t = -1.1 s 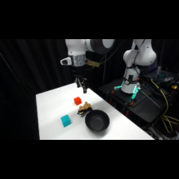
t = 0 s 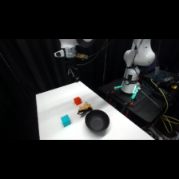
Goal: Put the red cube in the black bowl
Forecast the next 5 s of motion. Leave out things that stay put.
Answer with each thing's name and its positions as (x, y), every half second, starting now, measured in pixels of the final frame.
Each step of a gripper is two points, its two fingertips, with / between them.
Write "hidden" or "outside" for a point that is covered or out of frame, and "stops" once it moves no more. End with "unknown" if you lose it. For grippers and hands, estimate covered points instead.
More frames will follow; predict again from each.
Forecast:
red cube: (78, 101) (78, 101) (78, 101) (78, 101) (78, 101) (78, 101) (76, 100) (76, 94) (81, 95) (88, 101) (94, 107)
black robot gripper: (77, 81)/(70, 77) (77, 87)/(71, 82) (77, 92)/(72, 88) (77, 96)/(73, 93) (79, 99)/(75, 95) (80, 102)/(77, 98) (78, 101)/(75, 98) (78, 95)/(75, 92) (84, 96)/(80, 93) (92, 101)/(87, 97) (97, 107)/(93, 102)

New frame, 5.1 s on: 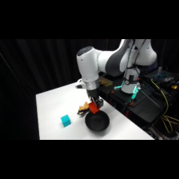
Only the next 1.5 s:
red cube: (94, 107) (95, 114) (95, 117) (95, 120)
black robot gripper: (98, 108)/(93, 103) (99, 114)/(94, 109) (98, 108)/(92, 103) (98, 102)/(90, 95)

